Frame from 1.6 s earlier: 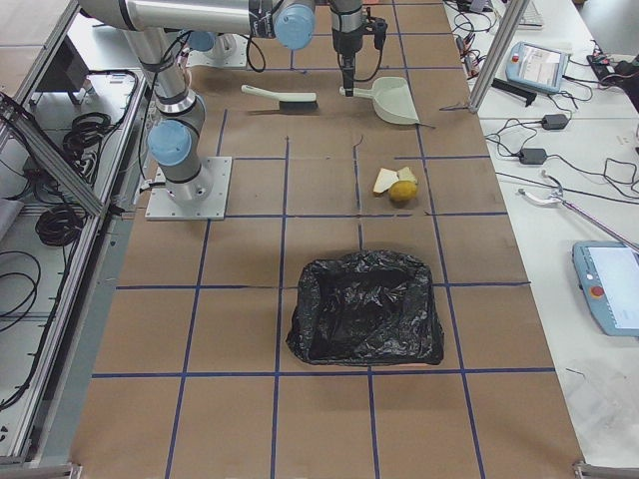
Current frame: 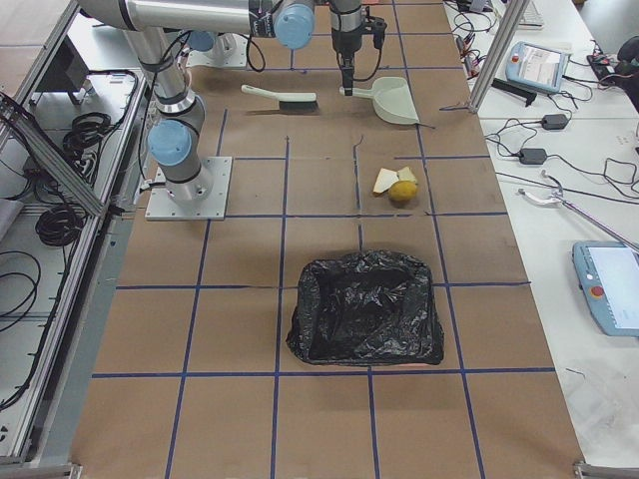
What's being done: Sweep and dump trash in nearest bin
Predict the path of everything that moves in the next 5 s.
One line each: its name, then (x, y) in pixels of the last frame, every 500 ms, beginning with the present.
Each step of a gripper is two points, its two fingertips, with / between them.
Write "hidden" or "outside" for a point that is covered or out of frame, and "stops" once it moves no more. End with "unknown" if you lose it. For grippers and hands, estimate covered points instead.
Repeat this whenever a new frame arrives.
robot's left gripper: outside/(334, 4) (326, 6)/(325, 20) (305, 37)/(303, 51) (292, 53)/(289, 67) (275, 56)/(273, 70) (270, 63)/(268, 77) (268, 77)/(265, 91) (264, 84)/(261, 97) stops

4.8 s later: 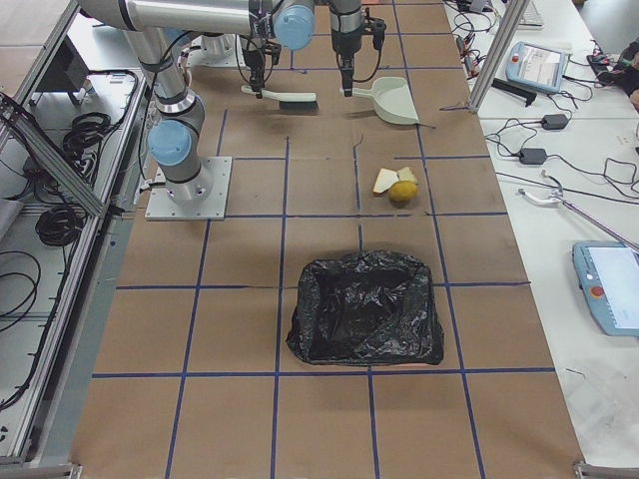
pale green hand brush: (286, 98) (286, 98) (287, 97) (292, 87) (301, 68) (310, 48) hidden hidden hidden hidden hidden
robot's left gripper: (262, 88)/(260, 98) (259, 91)/(257, 99) (256, 93)/(255, 97) (263, 84)/(262, 88) (280, 63)/(279, 67) (293, 44)/(293, 48) (302, 28)/(302, 32) (300, 19)/(300, 23) (305, 21)/(305, 25) stops
robot's right gripper: (349, 76)/(348, 96) (349, 76)/(348, 96) (349, 76)/(348, 96) (349, 76)/(348, 96) (349, 76)/(348, 96) (350, 75)/(349, 95) (351, 74)/(352, 94) (351, 71)/(353, 90) (352, 65)/(355, 84) (360, 59)/(364, 76) (361, 64)/(365, 80)

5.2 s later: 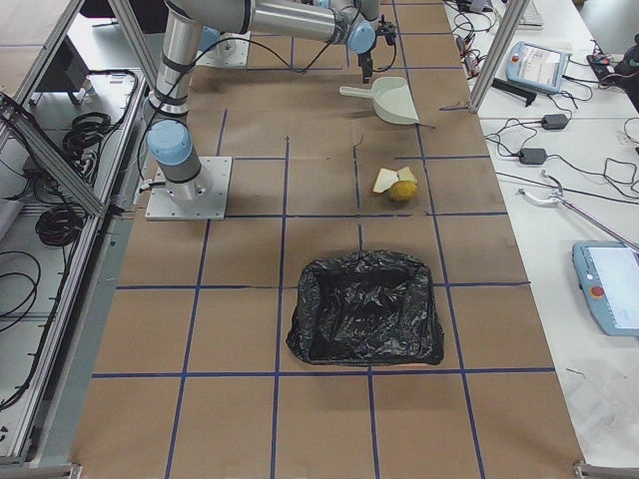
pale green dustpan: (390, 100) (390, 100) (390, 100) (390, 100) (390, 100) (392, 97) (395, 94) (399, 89) (402, 99) (404, 121) (406, 152)
robot's right gripper: (361, 68)/(365, 84) (358, 77)/(362, 93) (360, 87)/(364, 102) (359, 88)/(362, 103) (358, 92)/(360, 102) (357, 94)/(358, 99) (361, 87)/(362, 92) (364, 83)/(365, 88) (365, 91)/(368, 96) (368, 121)/(375, 127) (370, 174)/(380, 179)

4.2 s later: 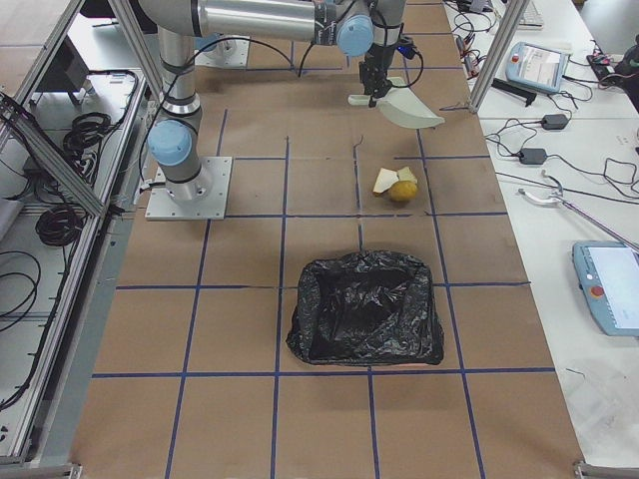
pale green hand brush: hidden hidden hidden (340, 56) (347, 75) (355, 97) (363, 119) (369, 132) (375, 146) (378, 151) (380, 155)
pale green dustpan: (403, 105) (405, 136) (407, 167) (408, 198) (409, 210) (409, 220) (409, 229) (408, 226) (408, 222) stops
robot's left gripper: (306, 25)/(306, 29) (306, 27)/(306, 30) (306, 28)/(306, 32) (311, 46)/(311, 49) (318, 66)/(317, 70) (326, 86)/(326, 89) (333, 111)/(332, 115) (337, 130)/(337, 135) (347, 140)/(347, 145) (355, 144)/(356, 150) (353, 146)/(354, 151)
robot's right gripper: (366, 103)/(371, 108) (369, 145)/(378, 150) (380, 196)/(392, 199) (403, 222)/(415, 223) (414, 241)/(426, 240) (422, 252)/(434, 251) (420, 253)/(431, 252) (419, 248)/(430, 248) (415, 247)/(426, 246) stops

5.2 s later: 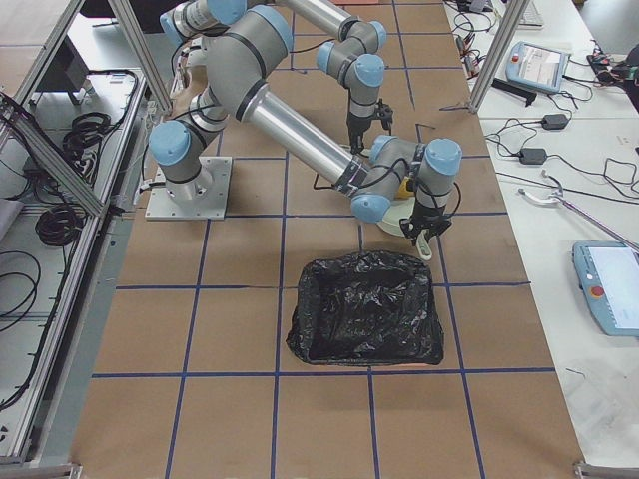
pale green hand brush: (381, 157) (381, 172) (380, 188) (379, 196) (375, 184) (369, 159) (357, 136) (335, 117) (313, 98) hidden hidden
pale green dustpan: (407, 221) (407, 221) (407, 221) (407, 221) (407, 219) (407, 217) (406, 214) (405, 208) (405, 203) (396, 186) (387, 169)
yellow potato-like lump: (402, 191) (401, 202) (399, 213) (402, 216) (405, 215) (405, 214) (405, 211) (404, 205) (404, 199) (395, 182) (386, 165)
large bread slice: hidden hidden (388, 207) (389, 210) (390, 211) (390, 209) (390, 206) (389, 200) (389, 194) (379, 176) (369, 158)
small bread piece: hidden hidden (408, 205) hidden hidden hidden (409, 203) (408, 197) (408, 191) hidden hidden
robot's left gripper: (352, 149)/(353, 155) (349, 162)/(350, 167) (346, 177)/(346, 182) (341, 186)/(341, 190) (343, 181)/(343, 185) (341, 161)/(341, 166) (331, 125)/(332, 130) (305, 105)/(306, 110) (283, 91)/(283, 95) (267, 82)/(267, 86) (263, 88)/(262, 93)
robot's right gripper: (414, 244)/(424, 244) (413, 244)/(424, 244) (413, 244)/(424, 244) (413, 244)/(423, 244) (414, 243)/(424, 242) (414, 242)/(424, 241) (412, 240)/(422, 239) (412, 237)/(423, 236) (410, 228)/(421, 228) (402, 211)/(413, 211) (390, 191)/(402, 191)

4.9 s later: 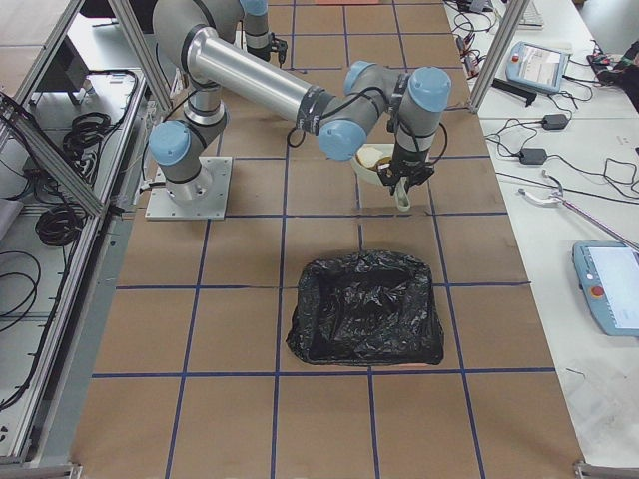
pale green dustpan: (387, 168) (382, 182) (378, 197) (372, 215) (363, 255) (359, 285) (360, 304) (360, 324) (360, 330) (360, 336) (360, 338)
yellow potato-like lump: (386, 164) (380, 180) (374, 195) (367, 216) (356, 257) (350, 279) hidden hidden hidden (339, 284) (338, 295)
large bread slice: (369, 157) (363, 172) (357, 188) (350, 207) (338, 244) (332, 273) (332, 293) (332, 313) stops
robot's left gripper: (263, 88)/(262, 93) (261, 90)/(261, 94) (255, 91)/(255, 95) (252, 93)/(251, 97) (249, 92)/(249, 96) (248, 92)/(248, 96) (247, 93)/(247, 97) (248, 93)/(247, 97) (250, 88)/(249, 98) (266, 78)/(264, 89) (292, 56)/(287, 67)
robot's right gripper: (392, 193)/(403, 193) (381, 187)/(393, 187) (377, 212)/(390, 211) (374, 255)/(388, 254) (362, 303)/(376, 302) (356, 330)/(371, 330) (359, 355)/(375, 355) (358, 370)/(374, 370) stops

